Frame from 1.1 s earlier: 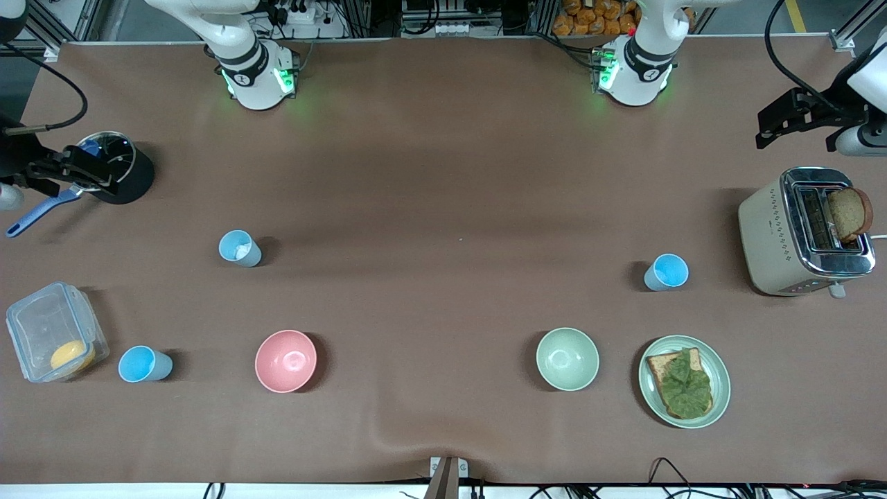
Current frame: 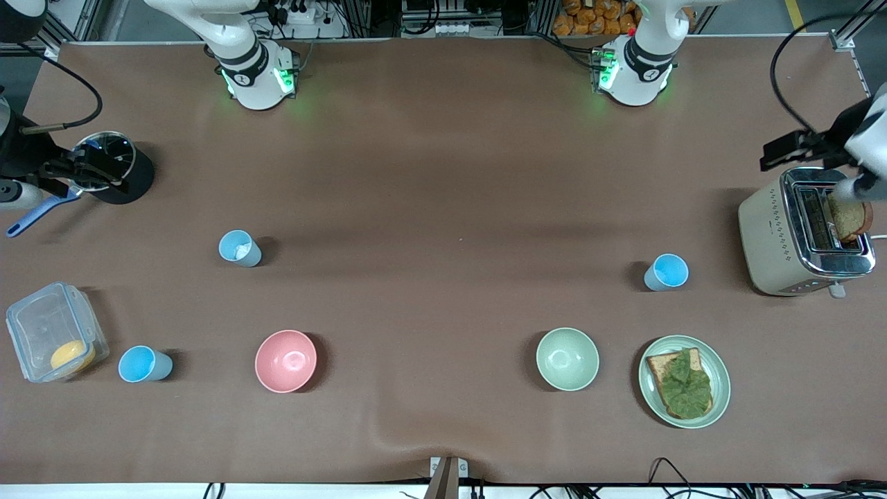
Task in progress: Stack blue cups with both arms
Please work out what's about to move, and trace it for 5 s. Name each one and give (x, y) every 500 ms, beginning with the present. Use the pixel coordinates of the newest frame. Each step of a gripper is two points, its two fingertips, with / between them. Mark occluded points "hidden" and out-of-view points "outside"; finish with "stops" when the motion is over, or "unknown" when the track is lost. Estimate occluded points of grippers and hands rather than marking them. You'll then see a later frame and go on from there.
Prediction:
pale blue cup: (240, 248) (240, 248) (240, 248) (240, 248) (240, 248) (240, 248) (242, 250) (265, 249) (329, 242) (393, 236) (412, 233)
robot's left gripper: (763, 167)/(821, 165) (734, 212)/(780, 208) (699, 233)/(740, 229) (677, 250)/(715, 248) (675, 259)/(712, 256) (681, 266)/(717, 262) (673, 274)/(706, 267) (683, 272)/(692, 271) (685, 273)/(688, 272) (688, 273)/(691, 272) (707, 251)/(710, 250)
robot's right gripper: (69, 193)/(125, 189) (76, 184)/(131, 180) (154, 199)/(203, 192) (215, 250)/(261, 245) (234, 255)/(273, 251) (238, 250)/(275, 247) (252, 244)/(263, 243) (245, 247)/(247, 247) (316, 229)/(317, 229) (405, 225)/(406, 225) (441, 221)/(442, 221)

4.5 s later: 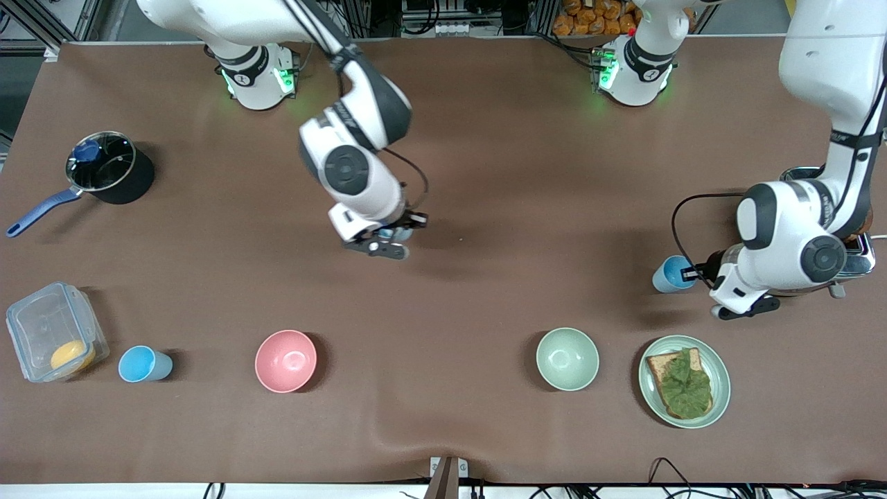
pale blue cup: (392, 236) (412, 233) (432, 231) (439, 226) stops
blue cup: (674, 274) (666, 256) (658, 237) (624, 229) (540, 232) (475, 228) (450, 216) (442, 215) stops
robot's left gripper: (687, 273)/(691, 272) (706, 251)/(710, 250) (682, 234)/(685, 233) (637, 226)/(640, 225) (554, 226)/(557, 224) (484, 223)/(487, 221) (464, 208)/(467, 206) (455, 206)/(458, 204) (449, 210)/(452, 208) (444, 223)/(457, 215) (488, 236)/(526, 214)
robot's right gripper: (404, 225)/(405, 225) (441, 221)/(442, 221) (436, 222)/(453, 227) (383, 215)/(422, 228) (271, 201)/(319, 209) (180, 194)/(231, 197) (123, 233)/(171, 226) (119, 241)/(167, 234) (58, 228)/(111, 217) (45, 224)/(98, 214) (45, 218)/(97, 205)

